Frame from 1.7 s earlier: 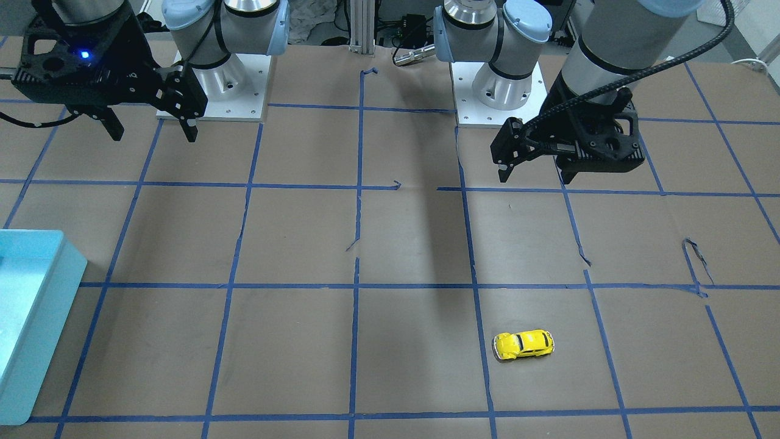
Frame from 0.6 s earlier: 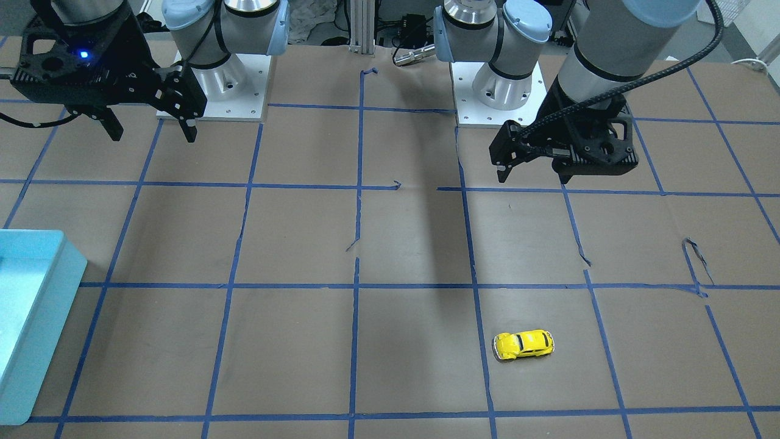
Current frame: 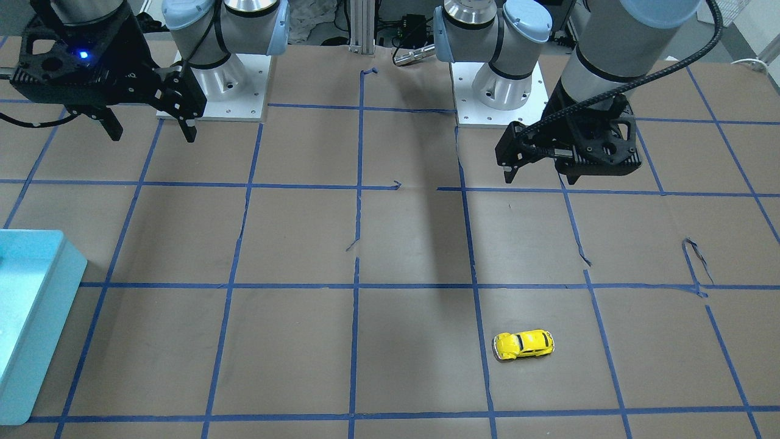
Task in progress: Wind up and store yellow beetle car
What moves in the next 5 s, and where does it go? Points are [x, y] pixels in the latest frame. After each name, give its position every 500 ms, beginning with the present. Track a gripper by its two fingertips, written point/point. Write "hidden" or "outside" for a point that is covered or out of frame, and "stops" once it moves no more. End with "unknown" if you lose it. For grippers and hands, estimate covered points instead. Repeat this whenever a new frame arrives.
robot's left gripper: [566, 177]/[509, 177] [568, 178]/[511, 177] [570, 177]/[513, 177] [571, 176]/[513, 176] [571, 175]/[513, 175] [570, 176]/[513, 175] [571, 177]/[513, 176] [572, 181]/[516, 182] [599, 203]/[547, 212] [590, 241]/[557, 270] [568, 263]/[563, 306]

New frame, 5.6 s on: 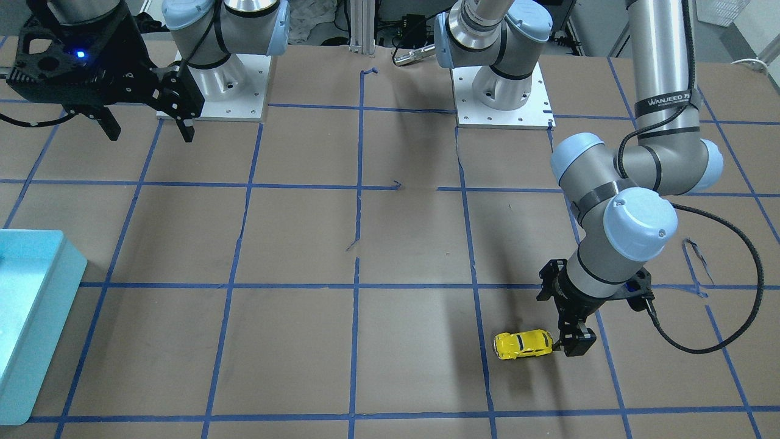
yellow beetle toy car: [524, 345] [524, 345] [524, 345] [521, 345] [518, 346] [514, 346] [494, 343] [470, 340] [454, 337] [473, 340] [497, 343]
robot's left gripper: [543, 298]/[558, 344] [529, 308]/[548, 352] [524, 310]/[541, 353] [525, 313]/[540, 357] [523, 315]/[536, 357] [517, 331]/[523, 352] [482, 331]/[486, 353] [449, 323]/[450, 345] [457, 326]/[457, 347] [478, 330]/[478, 351] [504, 334]/[506, 356]

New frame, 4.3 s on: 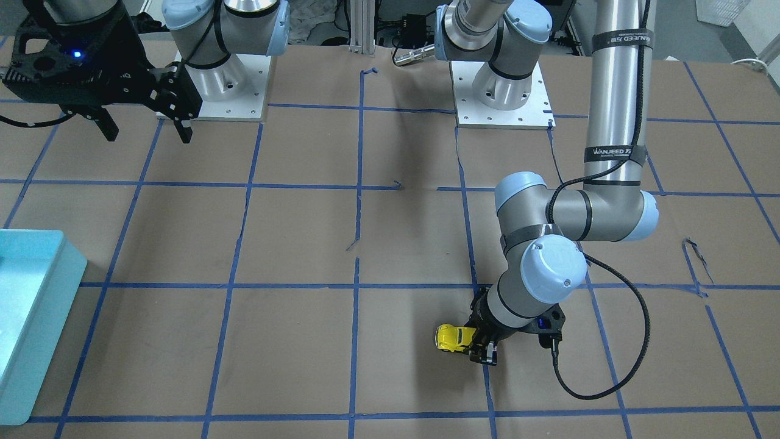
yellow beetle toy car: [464, 339] [489, 342] [514, 346] [537, 349] [546, 348] [555, 347] [453, 336] [322, 324] [221, 315] [129, 307] [106, 305]
robot's left gripper: [470, 328]/[470, 350] [496, 333]/[497, 355] [519, 335]/[522, 357] [540, 336]/[545, 358] [561, 336]/[565, 357] [569, 333]/[573, 355] [569, 322]/[576, 360] [599, 300]/[587, 340] [631, 261]/[586, 291] [593, 223]/[537, 239] [577, 213]/[518, 223]
robot's right gripper: [186, 138]/[118, 137] [186, 138]/[118, 137] [186, 138]/[118, 137] [186, 138]/[118, 137] [186, 138]/[118, 137] [186, 138]/[118, 137] [186, 138]/[118, 137] [186, 138]/[118, 137] [187, 138]/[120, 138] [189, 137]/[122, 137] [198, 152]/[132, 158]

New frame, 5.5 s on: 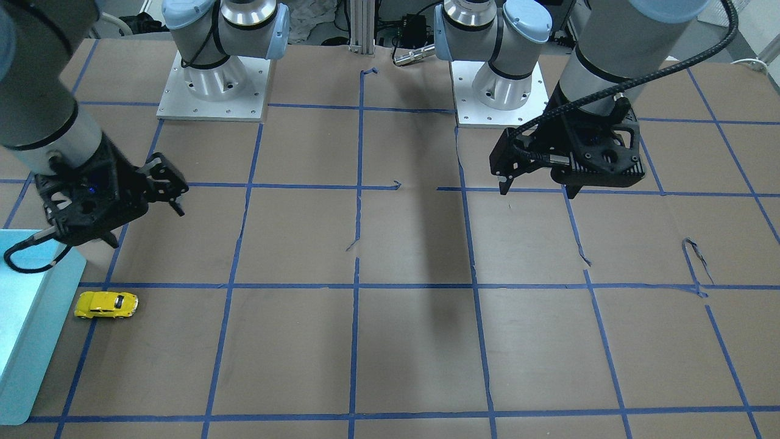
yellow beetle toy car: [106, 305] [106, 305] [106, 305] [106, 305] [106, 305] [106, 303] [105, 297] [102, 292] [52, 295] [10, 296] [2, 304]
robot's left gripper: [565, 193]/[504, 190] [570, 180]/[510, 171] [571, 178]/[511, 168] [573, 178]/[513, 169] [572, 180]/[512, 171] [574, 176]/[515, 169] stops
robot's right gripper: [181, 208]/[122, 237] [112, 238]/[66, 282] [112, 276]/[82, 322] [116, 284]/[95, 328] [118, 287]/[100, 330] [121, 286]/[109, 327] [118, 294]/[111, 316] [116, 281]/[105, 303] [74, 280]/[59, 305] outside outside

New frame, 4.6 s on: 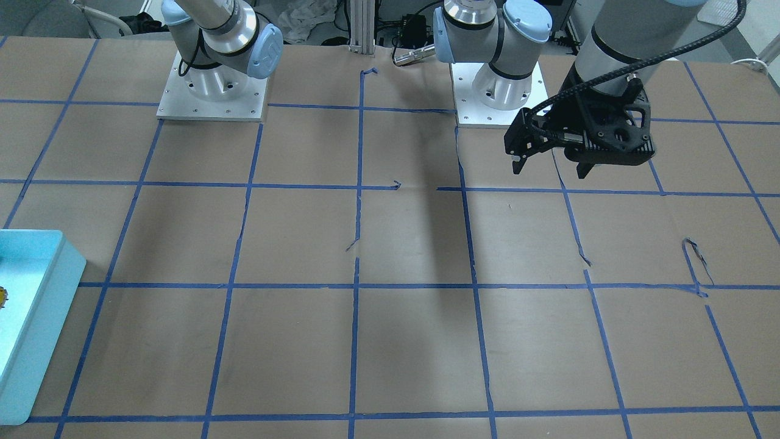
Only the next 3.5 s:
yellow beetle toy car: [1, 296] [2, 306] [3, 314] [3, 318] stops
robot's right gripper: outside outside [6, 306]/outside [4, 299]/outside outside [52, 219]/outside [121, 227]/[56, 250] [200, 205]/[135, 213]

